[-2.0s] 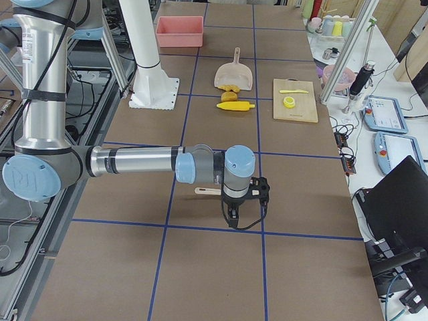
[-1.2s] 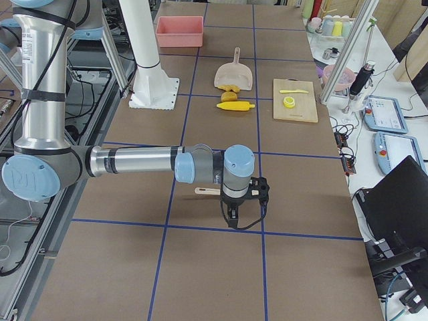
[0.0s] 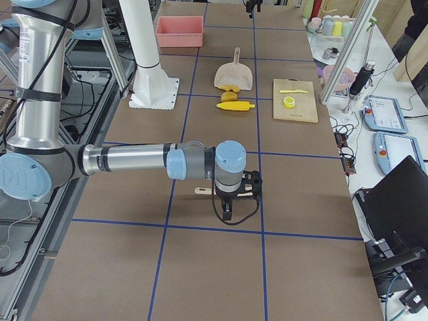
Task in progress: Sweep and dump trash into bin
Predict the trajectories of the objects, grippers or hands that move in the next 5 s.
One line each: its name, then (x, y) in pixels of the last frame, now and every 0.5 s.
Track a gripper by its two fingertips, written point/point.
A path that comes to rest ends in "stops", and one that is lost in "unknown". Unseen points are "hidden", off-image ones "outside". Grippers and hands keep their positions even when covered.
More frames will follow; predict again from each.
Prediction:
beige hand brush with black bristles: (229, 192) (229, 192) (229, 192) (229, 192) (229, 192) (229, 190) (235, 174) (240, 159) (239, 143) (231, 128) (224, 113)
robot's left gripper: (256, 15)/(249, 21) (251, 43)/(239, 46) (243, 56)/(229, 57) (241, 57)/(228, 58) (239, 55)/(226, 56) (239, 56)/(226, 56) (240, 58)/(227, 58) stops
robot's right gripper: (225, 192)/(226, 215) (214, 177)/(216, 198) (210, 182)/(214, 201) (209, 181)/(214, 199) (208, 183)/(212, 201) (207, 184)/(209, 199) (207, 191)/(208, 196) (213, 167)/(214, 173) (223, 139)/(224, 144) (216, 118)/(216, 121) (203, 109)/(203, 112)

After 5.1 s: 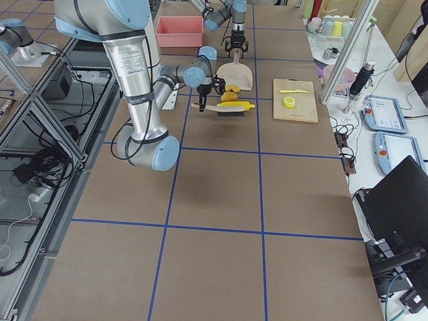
beige hand brush with black bristles: (221, 109) (223, 105) (225, 101) (225, 94) (225, 87) (225, 80) (225, 76) (225, 71) (224, 71) (224, 74) (224, 80)
yellow corn cob: (235, 106) (236, 103) (237, 100) (237, 93) (237, 85) (237, 80) stops
brown potato: (229, 97) (229, 96) (229, 94) (229, 87) (229, 80) (229, 75) (228, 72) stops
tan ginger root: (229, 88) (229, 88) (229, 87) (229, 80) (228, 74) (227, 69) (227, 67) stops
robot's right gripper: (201, 108)/(201, 112) (203, 104)/(202, 107) (205, 100)/(205, 103) (208, 94)/(208, 98) (207, 86)/(207, 89) (206, 78)/(205, 81) (204, 70)/(204, 74) (204, 67)/(204, 71) (204, 67)/(204, 71) (203, 70)/(203, 74) (202, 75)/(202, 79)

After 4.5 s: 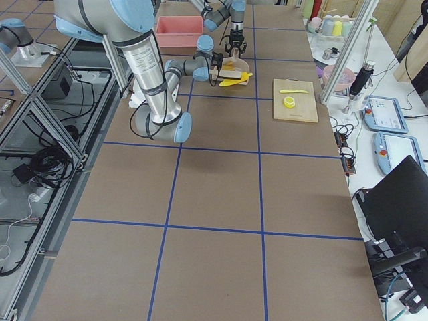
beige hand brush with black bristles: (224, 74) (224, 79) (224, 84) (226, 86) (227, 81) (227, 75) (228, 71) (229, 67) (228, 70) (227, 75) (227, 81)
yellow corn cob: (236, 79) (236, 78) (235, 78) (235, 78) (235, 75) (234, 73) (235, 72) (237, 72) (238, 70) stops
robot's right gripper: (203, 70)/(203, 74) (202, 74)/(202, 78) (204, 83)/(203, 86) (207, 86)/(207, 89) (209, 81)/(210, 84) (209, 75)/(209, 78) (209, 67)/(209, 71) (209, 67)/(210, 71) (209, 68)/(210, 72) (208, 74)/(209, 77) (209, 80)/(209, 83)

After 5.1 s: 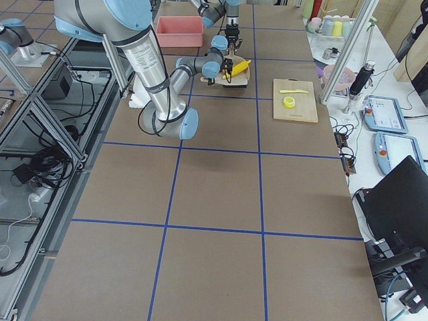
beige hand brush with black bristles: (227, 82) (225, 85) (224, 88) (226, 104) (229, 123) (232, 142) (232, 165) (231, 172) (231, 175) (230, 178) (220, 188)
beige dustpan: (231, 66) (233, 64) (234, 62) (236, 54) (237, 46) (238, 37) (241, 31) (233, 23) (222, 14) (212, 6) (204, 7)
yellow corn cob: (238, 68) (239, 66) (240, 64) (241, 56) (242, 46) (243, 37) (246, 29) (238, 21) (227, 13) (216, 5) (209, 6)
brown potato: (226, 67) (228, 65) (229, 64) (230, 56) (232, 48) (233, 39) (237, 32) (229, 24) (218, 16) (207, 8) (199, 8)
tan ginger root: hidden hidden (224, 62) (225, 55) (226, 47) (227, 39) (230, 32) (223, 23) (212, 15) (201, 7) (193, 7)
robot's left gripper: (230, 58)/(230, 58) (230, 58)/(230, 58) (230, 56)/(230, 56) (229, 47)/(229, 47) (225, 38)/(225, 38) (226, 32)/(226, 32) (228, 27)/(227, 27) (222, 18)/(222, 18) (211, 8)/(210, 8) (196, 5)/(196, 5) (186, 3)/(186, 3)
robot's right gripper: (209, 81)/(209, 85) (208, 84)/(208, 88) (205, 86)/(205, 90) (205, 94)/(205, 98) (211, 111)/(213, 115) (209, 142)/(210, 146) (207, 166)/(208, 171) (211, 173)/(211, 177) (211, 172)/(211, 176) (207, 175)/(208, 179) (198, 184)/(198, 189)

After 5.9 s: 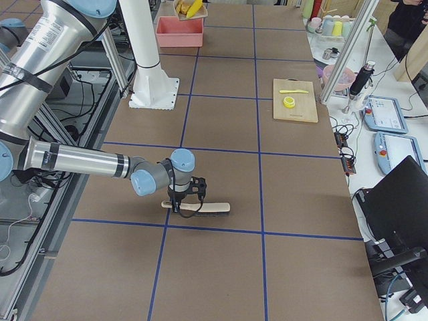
beige hand brush with black bristles: (199, 208) (196, 212) (192, 217) stops
beige dustpan: (190, 8) (187, 8) (183, 8) (181, 8) (179, 7) (178, 6) (177, 5) (177, 4) (179, 4) (182, 4) (191, 5)
yellow corn cob: (195, 7) (196, 14) (198, 21) (198, 25) (198, 28) stops
brown potato: (185, 9) (187, 11) (188, 14) (188, 20) (187, 27) (186, 33) hidden hidden hidden hidden hidden
robot's left gripper: (179, 2)/(179, 2) (178, 1)/(178, 1) outside outside outside outside outside outside outside outside outside
robot's right gripper: (176, 205)/(175, 211) (170, 211)/(169, 217) (167, 215)/(167, 221) (168, 214)/(168, 220) (170, 207)/(169, 223) (173, 203)/(172, 223) (194, 194)/(194, 213) (230, 183)/(231, 203) (248, 174)/(251, 194) (248, 183)/(252, 205) (245, 190)/(246, 213)

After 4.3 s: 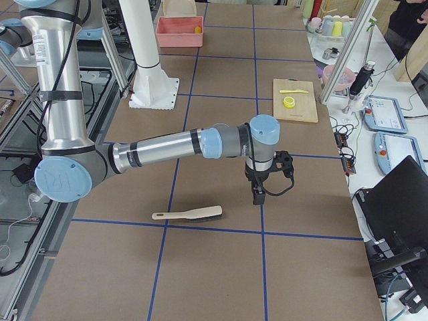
beige dustpan: (179, 3) (188, 5) (196, 7) (202, 19) (209, 30) (215, 42) (219, 55) (222, 62) (224, 68) (225, 71) (225, 72)
robot's left gripper: outside outside outside (200, 10)/(199, 10) (206, 23)/(206, 23) (211, 36)/(211, 36) (217, 48)/(216, 48) (222, 55)/(221, 55) (224, 61)/(224, 61) (226, 62)/(223, 63) (235, 52)/(222, 52)
robot's right gripper: (251, 181)/(256, 203) (245, 187)/(247, 210) (244, 195)/(245, 218) (241, 199)/(242, 222) (246, 196)/(248, 219) stops

